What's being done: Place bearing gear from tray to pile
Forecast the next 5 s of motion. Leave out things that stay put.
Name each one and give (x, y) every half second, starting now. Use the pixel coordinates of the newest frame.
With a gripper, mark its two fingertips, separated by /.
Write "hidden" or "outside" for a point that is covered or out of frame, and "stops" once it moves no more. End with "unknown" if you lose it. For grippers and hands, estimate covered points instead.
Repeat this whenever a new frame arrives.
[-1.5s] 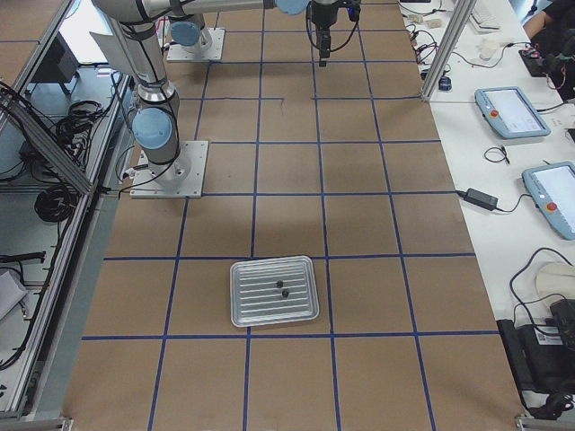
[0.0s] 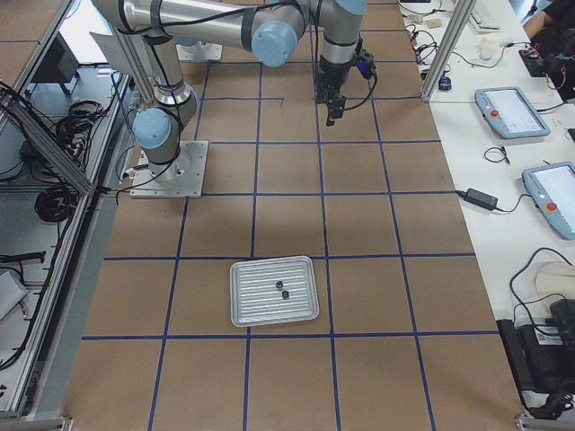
robot's right gripper: (321, 98)/(330, 119) (299, 170)/(313, 195) (278, 238)/(299, 261) (272, 268)/(298, 282) (272, 278)/(300, 285) (273, 279)/(296, 284) (274, 282)/(293, 287) (273, 281)/(290, 286) (273, 283)/(286, 287) (278, 281)/(284, 284) (304, 229)/(310, 233)

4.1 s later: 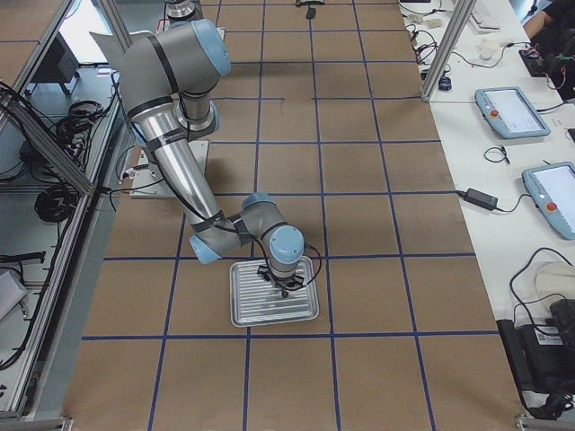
small black bearing gear: hidden hidden (326, 172) (324, 141) (320, 106) (317, 102) (315, 98) hidden hidden (314, 98) (314, 98)
robot's left gripper: outside outside outside outside outside outside outside (316, 10)/(320, 20) (322, 62)/(327, 73) (317, 87)/(321, 100) (315, 89)/(319, 102)
robot's right gripper: (275, 284)/(283, 286) (281, 275)/(287, 278) (312, 211)/(318, 215) (324, 134)/(328, 138) (318, 96)/(320, 101) (315, 90)/(316, 94) (322, 89)/(329, 103) (335, 136)/(345, 154) (298, 227)/(309, 252) (276, 280)/(286, 306) (276, 283)/(284, 305)

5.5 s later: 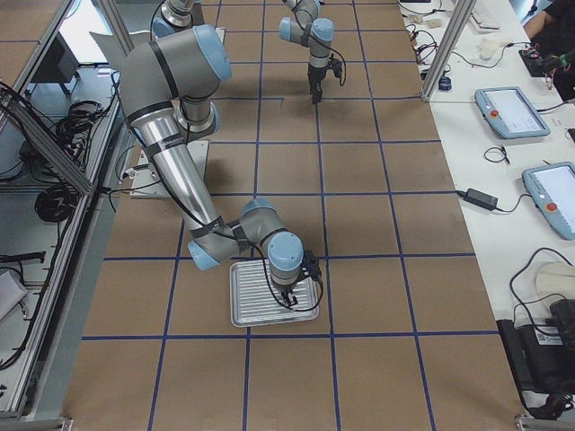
small black bearing gear: (314, 98) (313, 69) (311, 40) (310, 18) hidden hidden hidden hidden hidden hidden hidden
small black bearing gear: hidden hidden hidden hidden (302, 271) (318, 184) (317, 141) (311, 112) (307, 92) stops
robot's left gripper: (313, 92)/(315, 102) (314, 93)/(315, 98) (315, 63)/(316, 67) (310, 10)/(309, 13) (299, 0)/(299, 3) (298, 7)/(298, 10) outside/(300, 8) outside outside outside/(313, 4) (309, 9)/(313, 21)
robot's right gripper: (281, 285)/(287, 300) (284, 285)/(289, 297) (285, 286)/(289, 297) (286, 289)/(288, 295) (299, 257)/(302, 264) (319, 172)/(322, 177) (316, 116)/(317, 121) (310, 93)/(310, 97) (307, 85)/(306, 89) (323, 74)/(323, 87) (313, 63)/(312, 82)

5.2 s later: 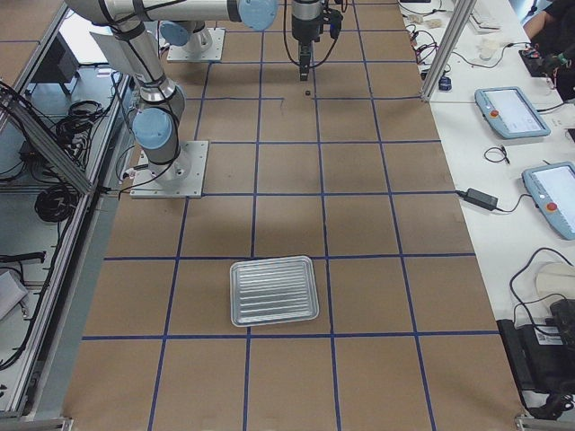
robot's left gripper: (312, 26)/(317, 37) (311, 65)/(316, 77) (306, 77)/(309, 91) (305, 80)/(307, 93) (308, 84)/(310, 94) (307, 88)/(309, 93) (313, 68)/(313, 71) (309, 27)/(309, 30) (293, 7)/(293, 10) (291, 10)/(291, 12) (294, 12)/(294, 15)
robot's right gripper: (305, 61)/(304, 79) (301, 54)/(300, 73) (321, 47)/(320, 66) (328, 45)/(327, 65) (329, 45)/(328, 64) (329, 45)/(328, 64) (325, 47)/(323, 66) (315, 52)/(313, 70) stops

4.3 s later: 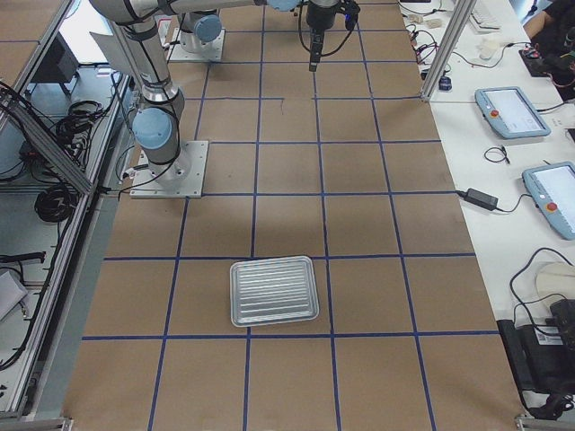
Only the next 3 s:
robot's left gripper: (291, 7)/(291, 10) (293, 12)/(293, 15) (297, 9)/(297, 15) outside/(303, 4) outside outside outside

